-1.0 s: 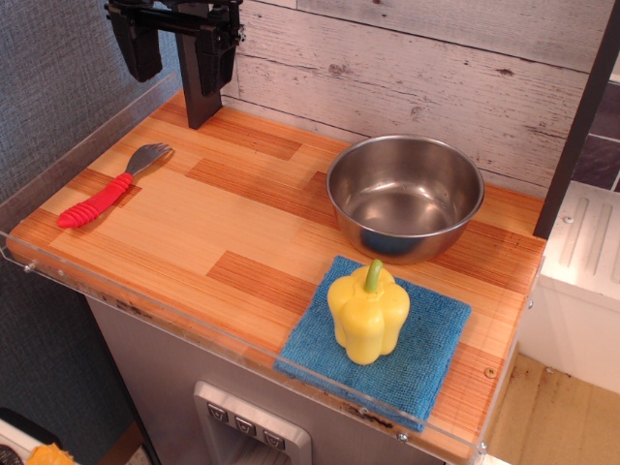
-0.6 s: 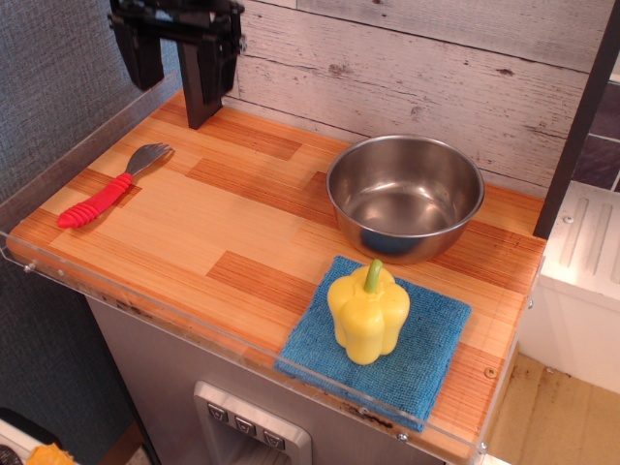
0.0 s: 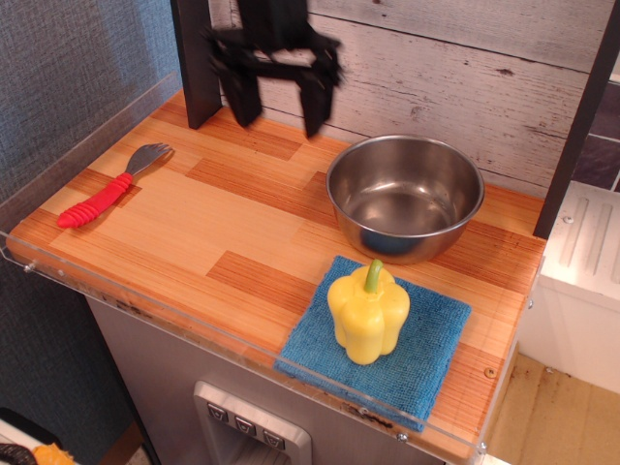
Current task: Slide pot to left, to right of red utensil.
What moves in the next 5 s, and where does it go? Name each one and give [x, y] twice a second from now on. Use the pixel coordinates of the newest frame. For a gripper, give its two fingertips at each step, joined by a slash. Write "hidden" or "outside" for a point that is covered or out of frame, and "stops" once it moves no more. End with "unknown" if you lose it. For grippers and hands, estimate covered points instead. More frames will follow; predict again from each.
steel pot: [404, 199] [404, 199] [399, 199] [401, 192] [414, 180] [291, 98] [233, 119] [241, 138] [256, 148] stops
black robot gripper: [247, 123]/[313, 134] [280, 169]/[339, 186] [296, 193]/[336, 204] [314, 195]/[336, 201] [329, 182]/[346, 189] [221, 112]/[236, 115] [168, 130]/[182, 132] [179, 148]/[193, 151] [184, 147]/[212, 148] [174, 89]/[230, 93] [189, 92]/[248, 98]

